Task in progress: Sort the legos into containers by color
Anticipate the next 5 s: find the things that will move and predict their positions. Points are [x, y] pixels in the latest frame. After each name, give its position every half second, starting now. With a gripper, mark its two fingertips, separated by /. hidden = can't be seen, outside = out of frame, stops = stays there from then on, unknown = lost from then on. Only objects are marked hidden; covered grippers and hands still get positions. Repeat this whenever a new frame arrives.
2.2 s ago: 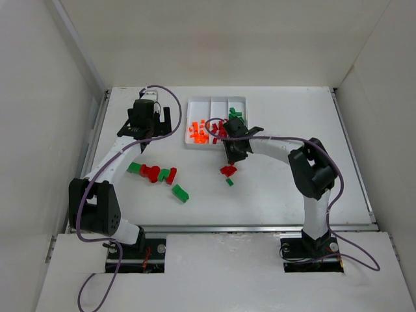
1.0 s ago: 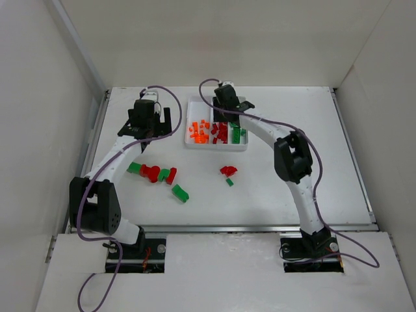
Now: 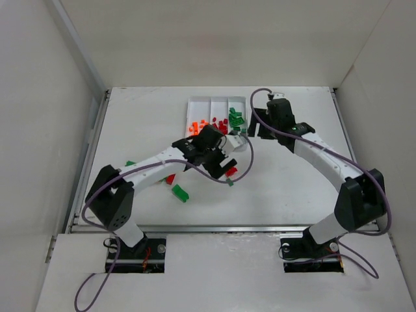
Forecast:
red lego brick: [225, 170] hidden hidden [217, 174] hidden hidden hidden [221, 118] stops
robot's left gripper: [211, 155]/[223, 173] [215, 166]/[225, 180] [224, 166]/[227, 170] [219, 171]/[221, 173] [214, 135]/[217, 137] [219, 108]/[221, 110] [206, 97]/[226, 106] [144, 102]/[168, 103] [145, 119]/[170, 121] stops
robot's right gripper: [248, 130]/[266, 132] [257, 134]/[275, 136] [259, 134]/[277, 136] [259, 134]/[277, 136] [256, 131]/[275, 133] [254, 125]/[271, 127] [254, 131]/[272, 132] [232, 156]/[249, 152] [224, 170]/[241, 164] [227, 170]/[241, 166] [231, 172]/[234, 170]

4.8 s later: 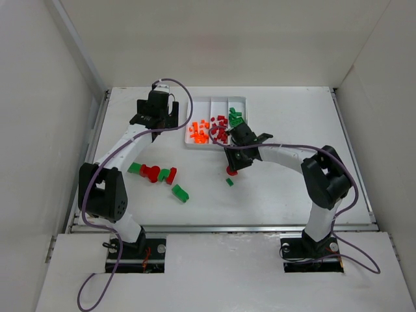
red arch lego: [231, 170] [229, 169] [227, 166] [226, 95] [221, 97] [216, 105] stops
small green lego: [229, 182] [229, 182] [229, 182] [229, 182] [229, 182] [229, 182] [229, 182] hidden hidden hidden [235, 125]
robot's left gripper: [147, 121]/[171, 122] [147, 121]/[171, 122] [144, 121]/[168, 122] [138, 122]/[162, 121] [135, 126]/[158, 124] [136, 125]/[159, 124] [133, 122]/[157, 120] [133, 124]/[157, 122] [142, 122]/[164, 130] [179, 155]/[180, 176] [185, 173]/[176, 193]
robot's right gripper: [230, 171]/[236, 169] [229, 172]/[234, 170] [228, 168]/[231, 167] [227, 101]/[230, 101] [214, 107]/[227, 107] [219, 115]/[237, 111] [227, 185]/[242, 174] [229, 180]/[229, 179] [229, 136]/[231, 135] [232, 125]/[240, 124] [230, 121]/[245, 119]

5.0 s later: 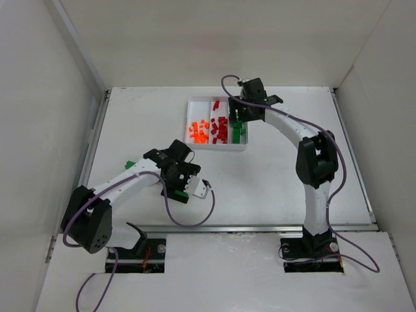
green lego brick: [184, 197] hidden [194, 161] [203, 154] [209, 152] [210, 153] [211, 151] [226, 128] [234, 118] [234, 118] hidden
green lego block: [179, 192] hidden [188, 162] [197, 157] [204, 155] [205, 155] [206, 153] [201, 152] [198, 147] [199, 142] [209, 144]
robot's left gripper: [185, 175]/[176, 195] [180, 190]/[174, 199] [181, 186]/[179, 193] [199, 148]/[201, 155] [204, 151]/[204, 159] [205, 153]/[206, 160] [205, 153]/[205, 160] [197, 158]/[200, 163] [193, 149]/[197, 153] [195, 143]/[198, 147] [210, 144]/[210, 150]
robot's right gripper: [230, 121]/[246, 119] [232, 127]/[248, 125] [234, 125]/[249, 122] [220, 141]/[228, 127] [209, 153]/[211, 140] [205, 153]/[207, 142] [205, 151]/[206, 145] [230, 123]/[234, 120] [232, 108]/[239, 108] [227, 114]/[240, 108] [211, 144]/[211, 129]

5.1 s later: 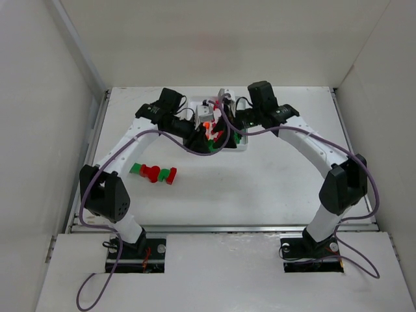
robot's left gripper: [210, 146]/[211, 152] [212, 149]/[212, 155] [214, 147]/[215, 153] [204, 146]/[207, 151] [200, 143]/[203, 148] [200, 140]/[204, 145] [209, 143]/[212, 148] [210, 141]/[213, 148] [213, 149]/[214, 156] stops
robot's right gripper: [212, 146]/[212, 132] [212, 151]/[211, 146] [216, 149]/[217, 143] [233, 111]/[239, 109] [230, 111]/[243, 110] [234, 113]/[246, 108] [228, 137]/[237, 126] [219, 156]/[224, 139] [214, 160]/[216, 143] [212, 160]/[212, 152] [210, 161]/[210, 150]

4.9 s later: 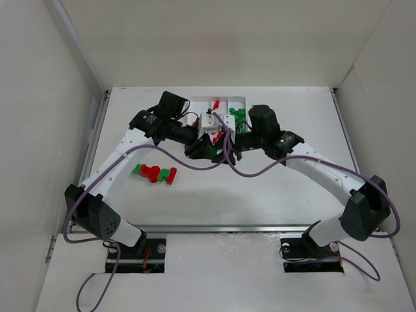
green lego block: [213, 151] [214, 149] [215, 147] hidden hidden [235, 111] hidden hidden hidden [235, 108] [235, 108]
robot's left gripper: [214, 150]/[214, 157] [214, 149]/[214, 156] [212, 141]/[216, 160] [181, 134]/[198, 146] [177, 125]/[196, 134] [179, 118]/[199, 126] [173, 122]/[193, 128] [173, 123]/[193, 129] [151, 124]/[168, 130] [154, 155]/[159, 175] [168, 166]/[162, 188]
robot's right gripper: [210, 161]/[210, 150] [210, 159]/[210, 151] [211, 156]/[211, 149] [221, 145]/[226, 141] [228, 128]/[233, 124] [239, 113]/[245, 111] [234, 104]/[240, 102] [231, 105]/[244, 101] [220, 93]/[241, 83] [224, 84]/[247, 74] [231, 118]/[251, 103]

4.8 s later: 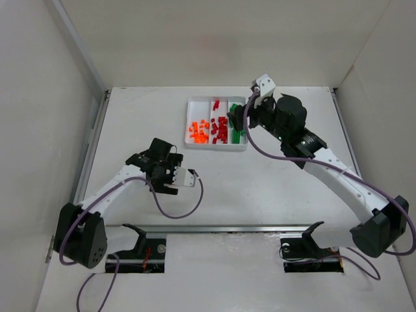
long red and green lego stack: hidden [144, 171] [145, 170] [157, 154] [176, 146] [180, 148] stops
short red and green lego stack: hidden hidden hidden [183, 149] [193, 127] [195, 126] stops
robot's left gripper: [167, 162]/[162, 185] [165, 170]/[160, 189] [163, 171]/[161, 182] [175, 150]/[176, 161] [189, 128]/[195, 136] [192, 129]/[198, 135] [191, 129]/[198, 135] [193, 129]/[200, 135] [189, 129]/[197, 135] stops
robot's right gripper: [227, 112]/[247, 98] [231, 121]/[250, 107] [226, 126]/[245, 111] [235, 108]/[257, 94] [214, 103]/[228, 94] [195, 128]/[203, 121] [195, 126]/[201, 123] [196, 123]/[200, 121] [195, 122]/[198, 121] [194, 124]/[198, 122] [195, 129]/[198, 127]

